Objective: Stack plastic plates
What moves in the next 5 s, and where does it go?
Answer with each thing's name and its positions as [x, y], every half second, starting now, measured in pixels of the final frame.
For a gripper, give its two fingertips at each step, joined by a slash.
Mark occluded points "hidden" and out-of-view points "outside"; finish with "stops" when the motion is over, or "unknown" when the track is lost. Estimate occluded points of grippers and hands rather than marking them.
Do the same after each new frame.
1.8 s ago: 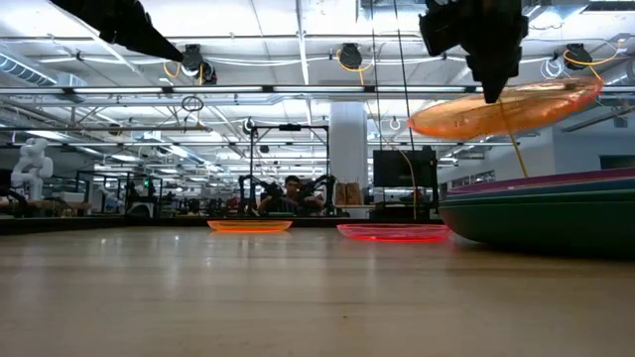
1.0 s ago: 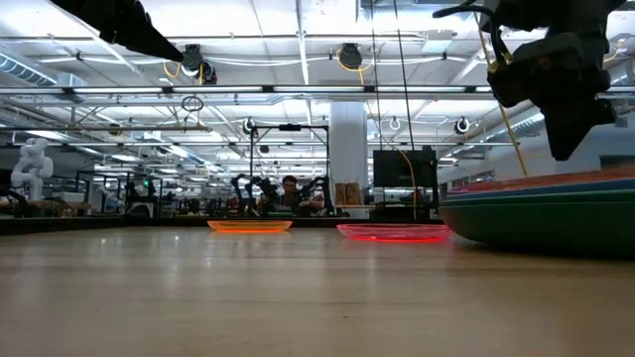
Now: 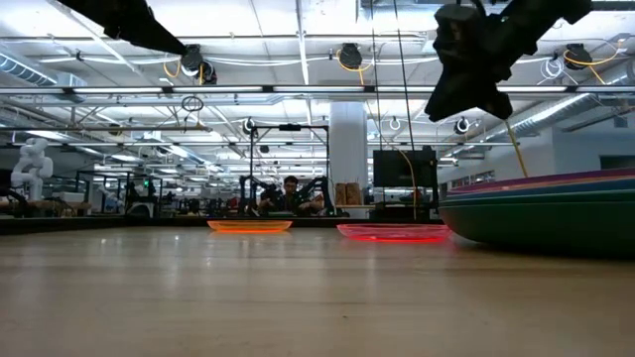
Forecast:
translucent pink plastic plate: [394, 232] [394, 232] [394, 232] [394, 232] [392, 232] [386, 232] [371, 227] [350, 208] [413, 169] [476, 131] [544, 165]
robot's right gripper: [426, 111]/[430, 117] [423, 164]/[428, 168] [409, 176]/[414, 178] [410, 206]/[418, 206] [417, 231]/[426, 230] [402, 235]/[407, 235] [398, 228]/[398, 228] [362, 194]/[362, 194] [380, 142]/[380, 142] [457, 127]/[457, 127] [526, 153]/[526, 153]

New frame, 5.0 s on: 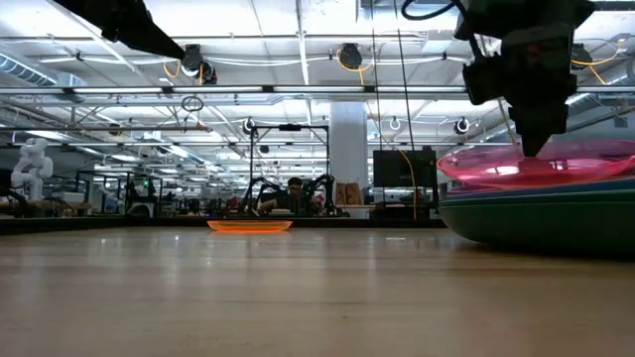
translucent pink plastic plate: [544, 165] [554, 175] [558, 183] stops
robot's left gripper: [186, 57]/[185, 55] [188, 53]/[188, 51] [189, 53]/[189, 49] [196, 66]/[197, 61] [228, 111]/[231, 109] [247, 165]/[251, 165] [257, 184]/[261, 185] [259, 183]/[263, 185] [254, 196]/[258, 199] [257, 196]/[258, 197] [261, 213]/[269, 219]
robot's right gripper: [526, 153]/[526, 153] [539, 153]/[540, 157] [531, 145]/[534, 150] [436, 80]/[436, 86] [436, 34]/[430, 42] outside outside outside outside stops

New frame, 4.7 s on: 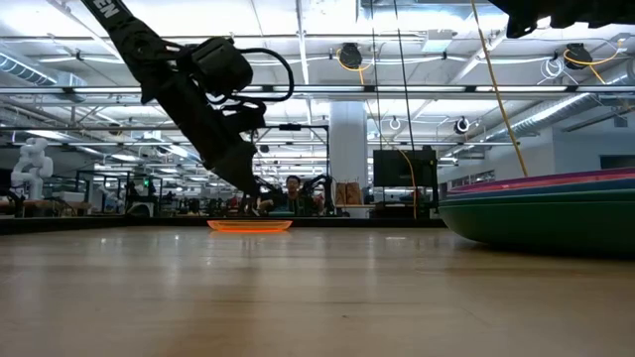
translucent orange plastic plate: [250, 226] [250, 226] [250, 226] [259, 218] [274, 206] [311, 158] [354, 101] [403, 71] [448, 56] [468, 72] [491, 89]
robot's left gripper: [257, 195]/[261, 197] [257, 219]/[265, 227] [253, 227]/[259, 235] [258, 230]/[260, 232] [276, 214]/[276, 214] [341, 127]/[341, 127] [369, 61]/[369, 61] [389, 26]/[389, 26] [449, 1]/[449, 1] [460, 27]/[460, 27] [492, 32]/[492, 32]

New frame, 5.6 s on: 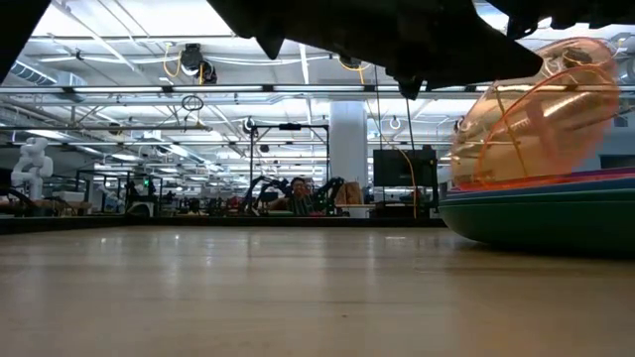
translucent orange plastic plate: [535, 117] [523, 126] [532, 150] [542, 175] [544, 179] [544, 179] [544, 179] [557, 179] stops
robot's left gripper: [532, 66]/[533, 65] [524, 82]/[526, 80] [519, 90]/[524, 85] [514, 94]/[526, 83] [443, 62]/[448, 54] [307, 27]/[304, 18] [258, 37]/[253, 28] [226, 52]/[219, 43] [208, 67]/[200, 61] [209, 70]/[202, 64] [205, 67]/[196, 64]
robot's right gripper: outside outside outside outside [481, 1]/[475, 8] [446, 29]/[443, 36] [495, 158]/[492, 163] [533, 192]/[530, 193] [513, 151]/[511, 155] [527, 191]/[525, 192] [461, 118]/[457, 122]

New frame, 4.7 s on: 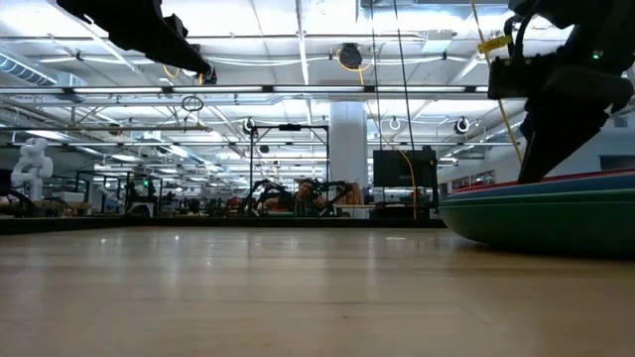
robot's left gripper: [209, 71]/[202, 65] [194, 70]/[184, 67] [174, 87]/[169, 83] [160, 93]/[157, 88] [158, 112]/[155, 107] [157, 117]/[155, 112] stops
robot's right gripper: [522, 184]/[520, 185] [439, 78]/[436, 81] [452, 65]/[452, 65] [485, 75]/[485, 75] [503, 81]/[503, 81] [503, 72]/[503, 72] stops

